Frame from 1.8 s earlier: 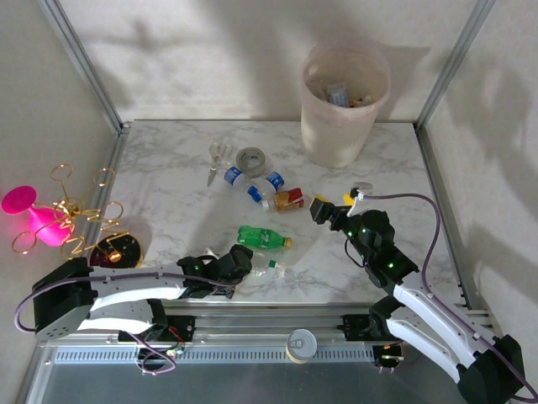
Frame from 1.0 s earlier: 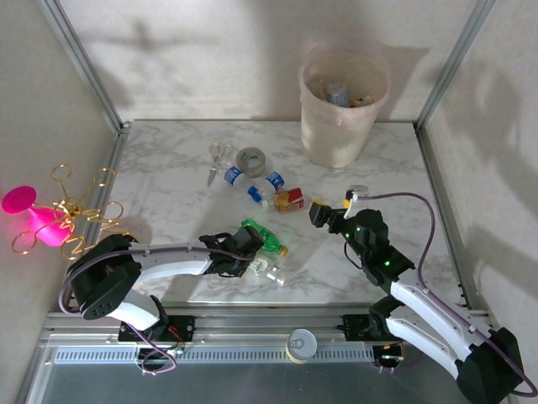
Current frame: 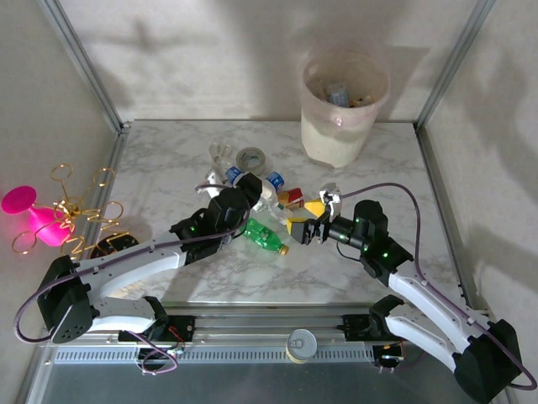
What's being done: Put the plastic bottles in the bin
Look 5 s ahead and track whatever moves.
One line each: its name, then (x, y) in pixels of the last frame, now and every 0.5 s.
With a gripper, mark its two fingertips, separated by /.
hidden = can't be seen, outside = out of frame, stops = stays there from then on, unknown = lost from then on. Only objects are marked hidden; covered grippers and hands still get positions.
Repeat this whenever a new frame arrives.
clear bottle with white label: (269, 199) (273, 198) (274, 197) (279, 191) (297, 161) (354, 71) (355, 65) (351, 96) stops
robot's left gripper: (244, 187)/(254, 177) (257, 182)/(268, 174) (265, 186)/(275, 178) (258, 188)/(275, 174) (216, 176)/(231, 159) (203, 212)/(221, 196) (198, 216)/(213, 198) (199, 217)/(214, 199) (216, 231)/(230, 211) (237, 245)/(253, 223) (246, 241)/(260, 222)
robot's right gripper: (287, 221)/(304, 206) (282, 226)/(294, 212) (283, 222)/(290, 214) (283, 221)/(287, 215) (302, 185)/(310, 181) (350, 87)/(361, 89) (346, 81)/(359, 84) (346, 77)/(369, 82) (302, 146)/(331, 142) (300, 186)/(326, 184) (306, 190)/(332, 190)

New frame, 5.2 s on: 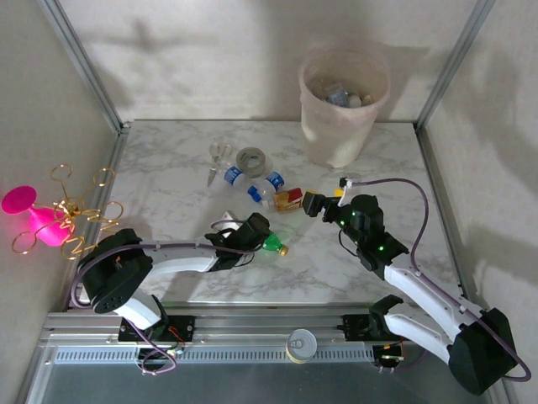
green soda bottle: (263, 237) (261, 235) (251, 221) (236, 203) (232, 204) (228, 205) (285, 139) (341, 73) (349, 81) (355, 87) (361, 89)
robot's left gripper: (246, 239)/(260, 220) (250, 236)/(261, 223) (244, 217)/(253, 205) (219, 202)/(224, 189) (213, 206)/(217, 193) (204, 207)/(212, 184) (189, 216)/(198, 193) (207, 220)/(221, 199) (218, 218)/(234, 199) (219, 220)/(235, 201) (227, 206)/(244, 187)
robot's right gripper: (307, 192)/(334, 191) (310, 195)/(337, 194) (291, 206)/(312, 200) (253, 230)/(267, 220) (242, 227)/(247, 222) (245, 226)/(250, 222) (288, 183)/(295, 180) (340, 107)/(350, 106) (357, 96)/(367, 98) (352, 88)/(378, 93) (340, 126)/(369, 128)

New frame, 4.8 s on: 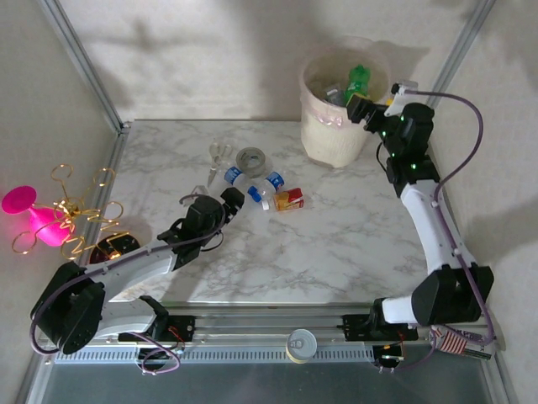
green soda bottle: (357, 87) (367, 93) stops
clear bottle with blue label: (237, 178) (237, 178) (237, 178) (237, 178) (233, 179) (231, 179) (245, 173) (251, 183) (252, 182) (253, 182) (285, 143)
robot's left gripper: (222, 213)/(238, 194) (236, 198)/(255, 179) (224, 199)/(241, 180) (227, 188)/(242, 171) (228, 192)/(241, 178) (225, 196)/(235, 184) (246, 184)/(255, 172) (254, 194)/(261, 182) (253, 196)/(259, 183) (249, 197)/(258, 176) (210, 189)/(216, 168)
robot's right gripper: (355, 97)/(385, 102) (326, 168)/(351, 169) (324, 194)/(347, 195) (323, 197)/(346, 198) (323, 197)/(346, 198) (304, 205)/(323, 202) (271, 217)/(284, 210) (262, 211)/(272, 206) (257, 208)/(265, 203) (259, 205)/(263, 203) (281, 180)/(287, 179)

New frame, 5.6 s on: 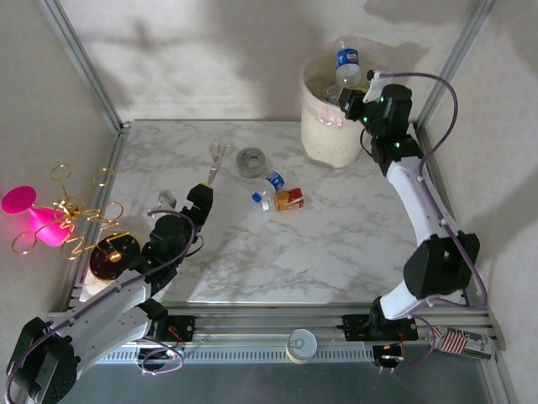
clear bottle with blue label: (348, 66) (346, 70) (343, 74) (340, 77) stops
clear bottle with blue label: (272, 183) (272, 183) (272, 183) (272, 183) (273, 183) (275, 183) (277, 181) (278, 179) (279, 177) stops
bottle with red and gold label: (284, 200) (284, 200) (284, 200) (284, 200) (284, 200) (284, 200) (289, 198) (295, 200) (295, 203) (293, 210) (291, 217)
robot's left gripper: (200, 204)/(207, 185) (206, 205)/(214, 188) (209, 205)/(220, 188) (223, 189)/(245, 178) (237, 192)/(259, 189) (245, 194)/(262, 195) (252, 193)/(272, 194) (255, 184)/(280, 187) (266, 179)/(290, 183) (270, 182)/(288, 185) (272, 187)/(286, 190)
robot's right gripper: (344, 90)/(352, 91) (344, 85)/(357, 88) (344, 83)/(373, 89) (336, 150)/(363, 153) (323, 192)/(344, 196) stops

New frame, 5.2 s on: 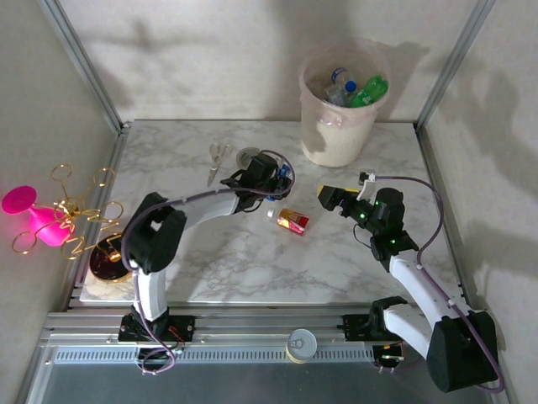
clear bottle with blue label: (282, 175) (294, 193) (299, 182) (303, 165) (320, 105) (333, 60) (328, 72) stops
robot's left gripper: (274, 181)/(287, 184) (290, 197)/(303, 203) (297, 200)/(312, 208) (264, 188)/(292, 197) (211, 211)/(237, 203) (211, 218)/(236, 209) (213, 218)/(238, 209) (219, 211)/(244, 202) (225, 206)/(249, 196) (220, 203)/(241, 189) (208, 210)/(226, 194)
robot's right gripper: (320, 188)/(339, 190) (304, 187)/(319, 186) (303, 186)/(309, 186) (304, 156)/(312, 156) (327, 73)/(338, 75) (337, 46)/(348, 50) (327, 55)/(350, 62) (342, 66)/(374, 68) (297, 176)/(323, 169) (280, 221)/(303, 207) (281, 230)/(302, 214)

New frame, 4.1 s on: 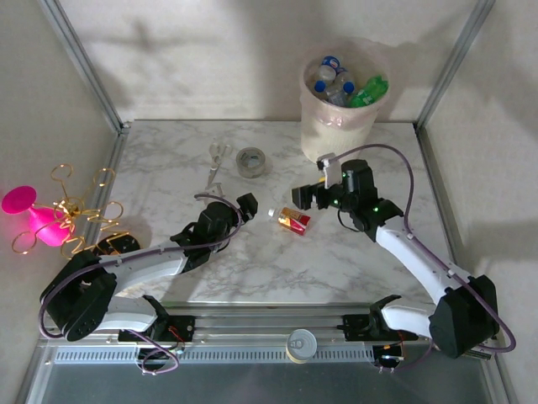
bottle with red and gold label: (290, 220) (290, 220) (290, 220) (288, 221) (283, 189) (325, 104) (343, 67) (340, 69) hidden hidden hidden
robot's left gripper: (226, 206)/(249, 196) (217, 204)/(237, 190) (207, 211)/(225, 195) (206, 212)/(223, 195) (207, 209)/(224, 193) (207, 208)/(224, 192) (204, 209)/(220, 194) (200, 215)/(215, 200) stops
robot's right gripper: (294, 191)/(318, 182) (278, 224)/(300, 209) (281, 233)/(300, 218) (283, 232)/(295, 222) (278, 200)/(290, 192) (312, 115)/(327, 113) (332, 66)/(345, 69) (337, 51)/(358, 63) (338, 51)/(362, 62) (305, 74)/(331, 76) (297, 74)/(322, 77)

